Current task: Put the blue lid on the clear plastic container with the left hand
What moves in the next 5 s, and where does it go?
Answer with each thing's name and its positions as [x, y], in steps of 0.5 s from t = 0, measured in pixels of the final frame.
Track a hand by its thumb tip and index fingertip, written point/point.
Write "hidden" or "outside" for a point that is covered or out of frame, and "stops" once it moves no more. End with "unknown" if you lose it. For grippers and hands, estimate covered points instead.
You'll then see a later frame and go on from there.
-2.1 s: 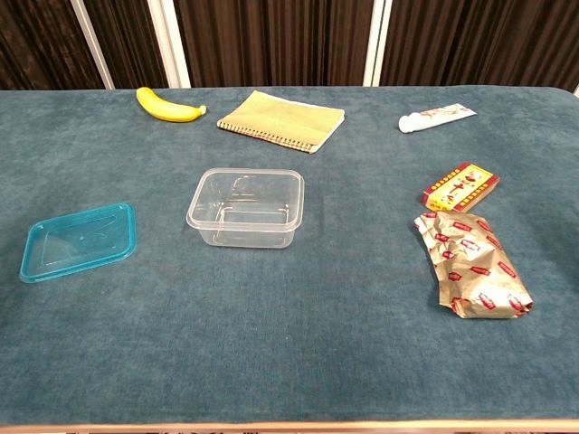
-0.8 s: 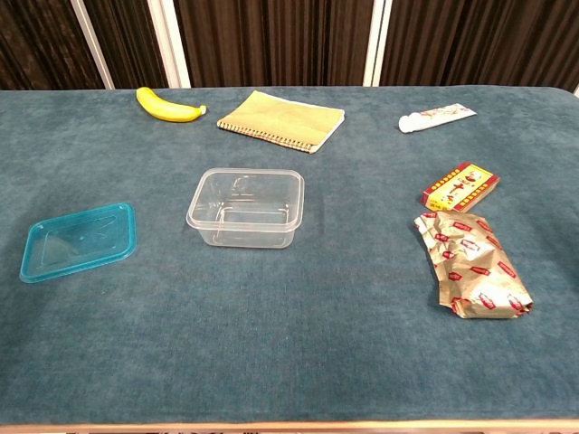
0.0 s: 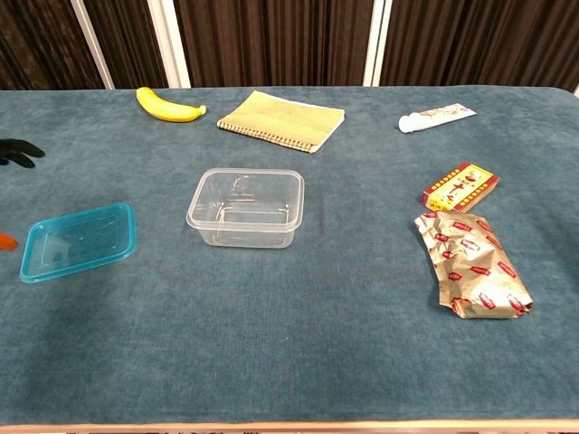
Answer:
blue plastic lid: [80, 242] [80, 242] [80, 242] [80, 242] [80, 241] [79, 241] [68, 234] [60, 206] [91, 149] [171, 130] [208, 161]
left robot hand: [15, 245]/[33, 166] [48, 259]/[63, 182] [67, 275]/[82, 202] [71, 273]/[86, 205] [73, 276]/[84, 208] [73, 276]/[82, 208] [61, 269]/[72, 199] [48, 240]/[71, 171] [73, 182]/[103, 112] [151, 160]/[180, 96] [189, 193]/[218, 128]

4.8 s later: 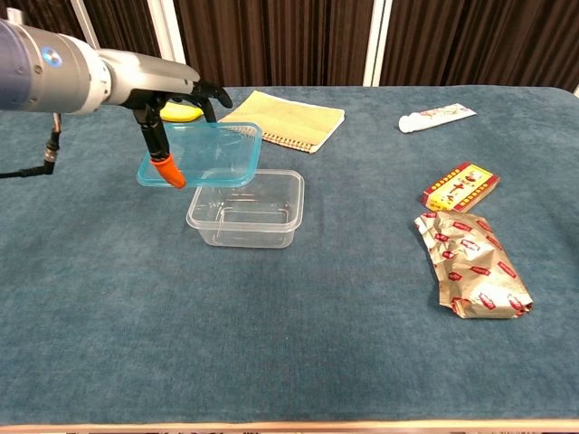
blue plastic lid: [202, 155] [218, 172] [233, 181] [245, 191] [248, 196] [248, 197] [247, 198] [247, 199] [248, 199] [246, 198] [243, 197]
left robot hand: [182, 185]/[213, 122] [200, 203]/[227, 137] [216, 214]/[242, 146] [229, 224]/[254, 156] [233, 230]/[258, 161] [233, 231]/[257, 162] [231, 233]/[255, 163] [233, 235]/[256, 165] [234, 236]/[255, 165] [232, 237]/[253, 163] [227, 237]/[250, 160]

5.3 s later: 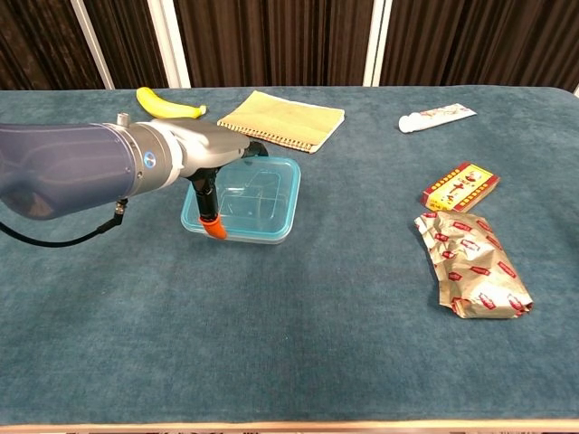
left robot hand: [223, 237]/[248, 158] [219, 232]/[246, 154] [214, 222]/[243, 145] [228, 156]/[239, 119] [226, 141]/[214, 137] [233, 151]/[221, 147] [284, 150]/[273, 146] [293, 165]/[283, 161] [288, 174]/[279, 167] [286, 173]/[276, 166] [262, 153]/[253, 147]

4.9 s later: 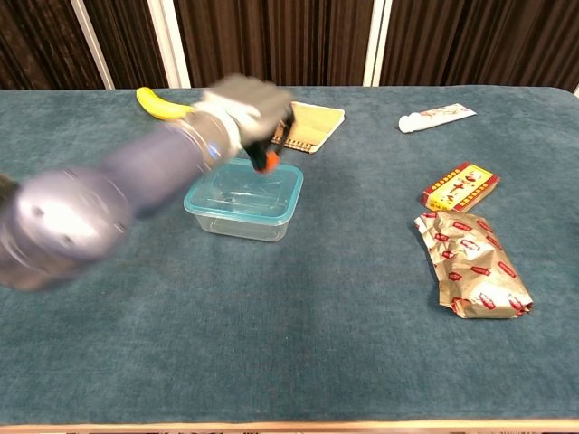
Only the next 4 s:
left robot hand: [277, 157]/[268, 150] [219, 144]/[208, 140] [223, 155]/[213, 150] [230, 165]/[218, 160] [232, 169]/[221, 165] [228, 171]/[218, 166] [231, 168]/[221, 163] [236, 162]/[226, 156] outside

